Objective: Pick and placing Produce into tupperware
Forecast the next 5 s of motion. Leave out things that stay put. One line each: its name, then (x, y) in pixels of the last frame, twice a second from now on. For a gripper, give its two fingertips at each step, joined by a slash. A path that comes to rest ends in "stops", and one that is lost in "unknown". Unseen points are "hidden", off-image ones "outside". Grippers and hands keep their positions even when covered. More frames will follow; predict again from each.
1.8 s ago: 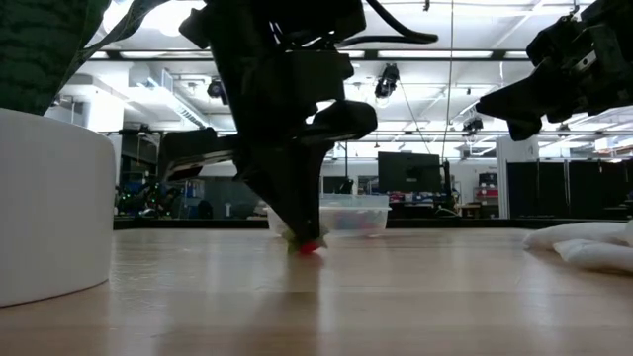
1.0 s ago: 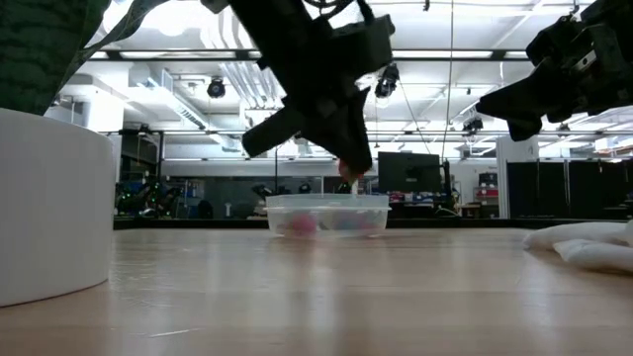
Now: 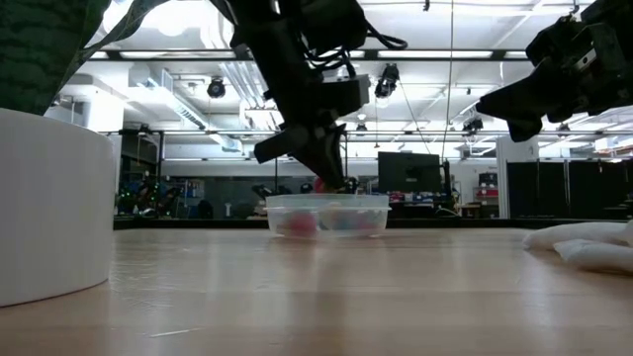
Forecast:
red strawberry with green leaves: (326, 186) (321, 197) (323, 198) (326, 209) (329, 214) (333, 218) stops
robot's left gripper: (330, 177)/(330, 177) (322, 188)/(322, 188) (328, 186)/(328, 186) (336, 180)/(330, 185) (340, 9)/(335, 3) outside outside (158, 30)/(153, 24) (159, 77)/(153, 73) (148, 89)/(148, 89) (147, 92)/(147, 92)

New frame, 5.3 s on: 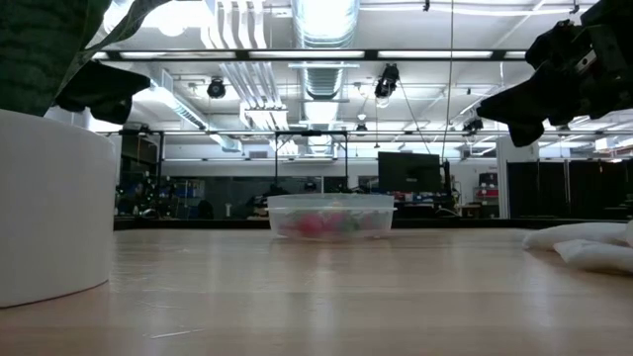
robot's left gripper: (146, 93)/(146, 93) (145, 93)/(145, 93) (145, 104)/(145, 104) (146, 109)/(146, 109) (147, 109)/(147, 109) (147, 105)/(147, 105) (148, 99)/(148, 99) (146, 88)/(146, 88) (148, 95)/(148, 95) (151, 109)/(151, 109) (152, 116)/(152, 116)
robot's right gripper: (479, 109)/(477, 112) (483, 71)/(479, 75) (505, 45)/(500, 49) (514, 47)/(509, 51) (502, 81)/(498, 84) (506, 87)/(502, 89) (503, 92)/(503, 92) (500, 93)/(500, 93) stops

